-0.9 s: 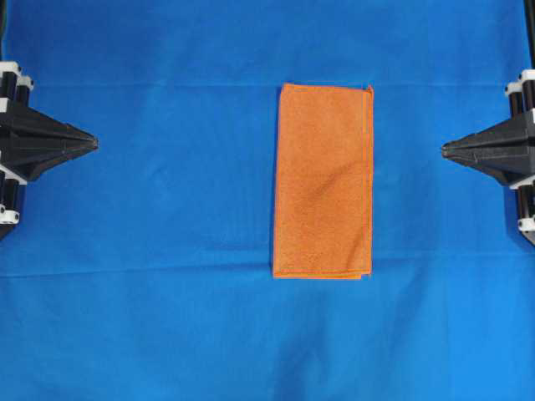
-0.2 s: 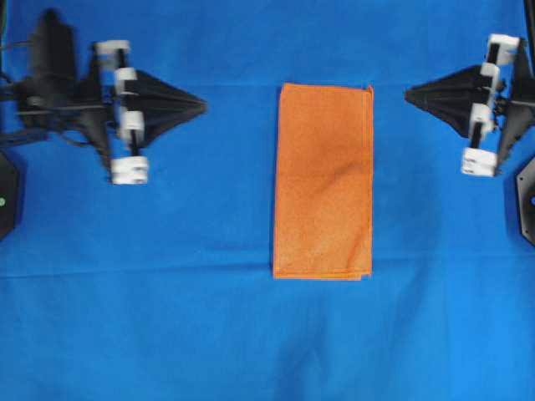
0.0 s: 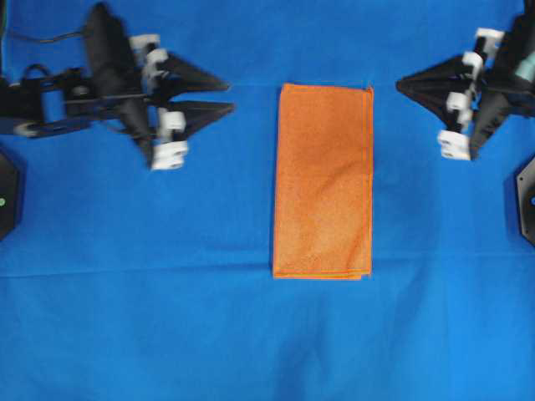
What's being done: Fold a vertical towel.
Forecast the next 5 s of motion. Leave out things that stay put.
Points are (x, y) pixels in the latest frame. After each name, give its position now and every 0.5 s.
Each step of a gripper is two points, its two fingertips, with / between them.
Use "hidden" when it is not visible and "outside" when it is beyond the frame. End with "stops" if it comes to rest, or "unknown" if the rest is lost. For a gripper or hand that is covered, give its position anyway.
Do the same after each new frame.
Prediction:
orange towel: (323, 181) (323, 181) (322, 177) (322, 164) (321, 152) (320, 154) (319, 165) (319, 177) (318, 182) stops
robot's left gripper: (228, 83)/(236, 113) (272, 65)/(291, 105) (284, 80)/(298, 108) (291, 93)/(293, 99) (294, 61)/(297, 67) (297, 47)/(300, 53) (295, 65)/(297, 72) (278, 135)/(279, 143) (278, 192)/(278, 199) (279, 205)/(279, 213) (279, 193)/(279, 226)
robot's right gripper: (393, 100)/(403, 74) (362, 103)/(384, 65) (350, 106)/(371, 72) (355, 97)/(363, 84) (360, 69)/(368, 56) (358, 58)/(367, 44) (363, 63)/(370, 48) (359, 150)/(363, 134) (358, 200)/(361, 184) (357, 211)/(359, 195) (351, 231)/(358, 184)

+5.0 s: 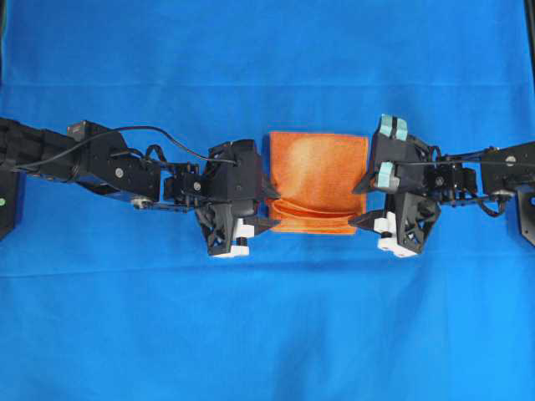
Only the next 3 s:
robot's left gripper: (279, 193)/(279, 226) (271, 211)/(266, 250) (212, 169)/(206, 215) (113, 130)/(108, 177) (68, 143)/(62, 185) stops
robot's right gripper: (351, 231)/(357, 184) (366, 249)/(365, 199) (412, 215)/(405, 154) (466, 186)/(461, 123) (466, 195)/(462, 139) (465, 189)/(462, 134) (464, 187)/(462, 132)

